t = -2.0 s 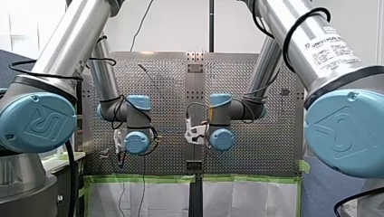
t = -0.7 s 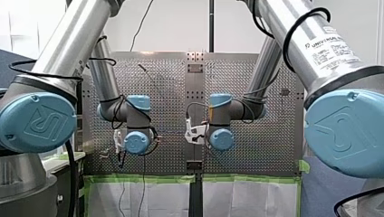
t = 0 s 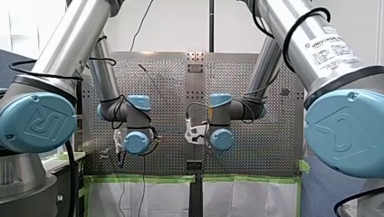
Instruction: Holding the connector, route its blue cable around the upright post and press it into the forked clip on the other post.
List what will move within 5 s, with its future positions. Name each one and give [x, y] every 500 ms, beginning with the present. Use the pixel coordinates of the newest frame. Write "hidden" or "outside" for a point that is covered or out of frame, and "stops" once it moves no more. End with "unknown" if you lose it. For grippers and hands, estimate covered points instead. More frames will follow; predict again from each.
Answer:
blue cable with connector: [145, 163] [145, 163] [145, 163] [145, 163] [145, 163] [145, 163] [144, 164] [143, 166] [142, 168] [141, 169] [139, 170]
robot's left gripper: [151, 132] [151, 132] [151, 132] [151, 132] [151, 132] [151, 132] [151, 132] [149, 141] stops
robot's right gripper: [206, 128] [206, 128] [206, 128] [206, 128] [206, 128] [206, 128] [206, 128] [206, 128] [205, 130] [192, 141] [196, 159]

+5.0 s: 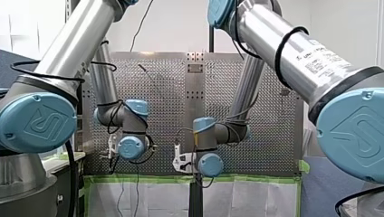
blue cable with connector: [139, 170] [137, 163] [136, 155] [132, 145] [129, 135] [129, 124] [130, 115] [128, 111] [124, 109] [109, 107] [107, 108]
robot's left gripper: [147, 142] [144, 135] [144, 122] [138, 105] [139, 94] [133, 76] [133, 63] [131, 55] [127, 49] [120, 54] [123, 67]
robot's right gripper: [196, 159] [202, 145] [201, 132] [205, 113] [205, 93] [197, 82] [195, 67] [191, 55] [192, 58] stops

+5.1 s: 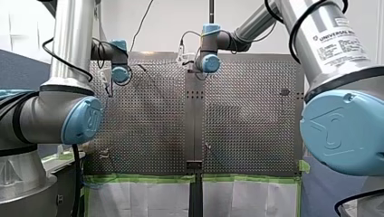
blue cable with connector: [108, 108] [113, 109] [121, 111] [133, 114] [139, 117] [140, 120] [144, 123] [150, 125] [152, 126] [153, 128] [152, 131]
robot's left gripper: [124, 70] [129, 74] [133, 76] [132, 78] [135, 80] [136, 84] [135, 88] stops
robot's right gripper: [191, 61] [192, 73] [191, 79] [194, 96] [205, 106] [219, 114] [235, 121] [245, 128] [249, 139] [252, 149] [250, 159]

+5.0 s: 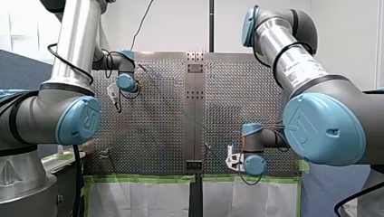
blue cable with connector: [152, 131] [153, 133] [157, 135] [159, 136] [160, 137] [161, 137] [161, 136] [160, 135] [159, 133] stops
robot's left gripper: [134, 88] [133, 88] [133, 88] [133, 88] [133, 88] [133, 88] [133, 88] [133, 88] [133, 88] [134, 90] [127, 93]
robot's right gripper: [250, 159] [244, 167] [243, 185] [248, 205] [248, 201] [247, 186] [253, 170] [248, 153] [247, 151] [248, 160] [248, 160]

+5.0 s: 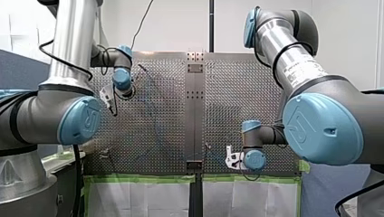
robot's left gripper: [127, 93] [119, 85] [118, 61] [124, 35] [131, 36] [134, 48] [131, 52] [128, 54] [123, 53] [124, 53] [126, 49]

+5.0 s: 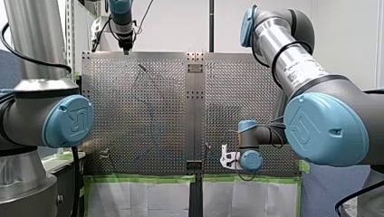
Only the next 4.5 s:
robot's left gripper: [126, 49] [131, 60] [144, 83] [151, 94] [153, 85] [152, 82] [150, 77] [148, 73] [145, 70] [146, 80]

